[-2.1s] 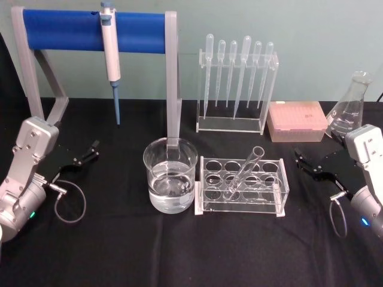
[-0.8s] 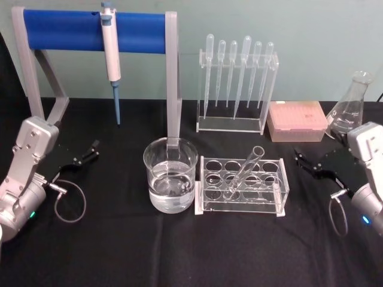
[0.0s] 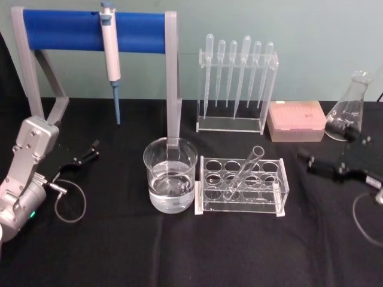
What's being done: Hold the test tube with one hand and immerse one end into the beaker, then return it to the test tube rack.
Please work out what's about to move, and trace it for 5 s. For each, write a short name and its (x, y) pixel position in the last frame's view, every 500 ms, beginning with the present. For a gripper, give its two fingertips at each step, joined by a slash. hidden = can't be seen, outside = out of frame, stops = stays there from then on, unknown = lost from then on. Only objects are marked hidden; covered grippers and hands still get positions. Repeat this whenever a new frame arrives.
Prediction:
glass test tube: (243, 173) (243, 173) (243, 173) (243, 173) (243, 173) (243, 173) (243, 173) (242, 174) (245, 166) (248, 141) (250, 124)
robot's right gripper: (299, 159)/(325, 132) (279, 207)/(297, 172) (261, 194)/(284, 166) (239, 184)/(263, 158) (232, 179)/(257, 154) (232, 179)/(256, 154) (235, 174)/(252, 158) (242, 169)/(248, 163) (242, 161)/(248, 154) (246, 132)/(252, 124) (248, 114)/(254, 106)

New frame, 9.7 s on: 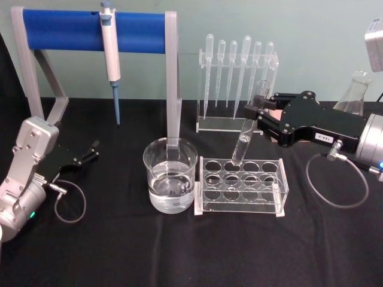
glass test tube: (250, 123) (250, 123) (233, 119) (215, 115) (188, 115) (180, 131) (180, 146) (181, 158) stops
robot's right gripper: (249, 114)/(255, 106) (249, 114)/(255, 106) (249, 114)/(255, 106) (225, 103)/(231, 94) (183, 107)/(190, 98) (174, 124)/(181, 115) (175, 144)/(181, 136) (175, 150)/(181, 142) (176, 153)/(182, 145) stops

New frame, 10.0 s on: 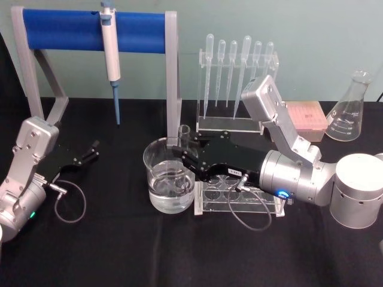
glass test tube: (182, 160) (182, 160) (182, 160) (182, 160) (182, 160) (182, 160) (182, 160) (182, 160) (184, 134) (186, 107) (231, 105)
robot's right gripper: (177, 153)/(183, 145) (177, 153)/(183, 145) (177, 153)/(183, 145) (177, 153)/(183, 145) (177, 153)/(183, 145) (177, 153)/(183, 145) (177, 153)/(183, 145) (177, 153)/(183, 145) (177, 153)/(183, 145) (179, 102)/(185, 94) (230, 88)/(237, 80)

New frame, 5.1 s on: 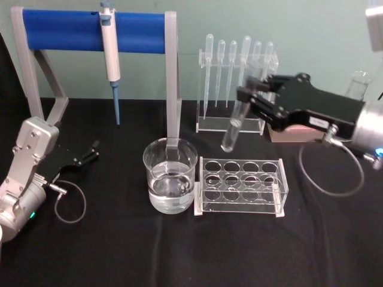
glass test tube: (242, 106) (248, 135) (244, 141) (244, 150) (241, 160) (239, 164) (241, 170) (242, 174) stops
robot's right gripper: (241, 97)/(247, 88) (247, 126)/(253, 118) (243, 132)/(249, 124) (241, 140)/(247, 132) (238, 155)/(243, 147) (237, 158)/(243, 150) (235, 159)/(243, 148) (229, 162)/(248, 137) (250, 107)/(283, 87) (291, 97)/(331, 94) (288, 113)/(328, 108)

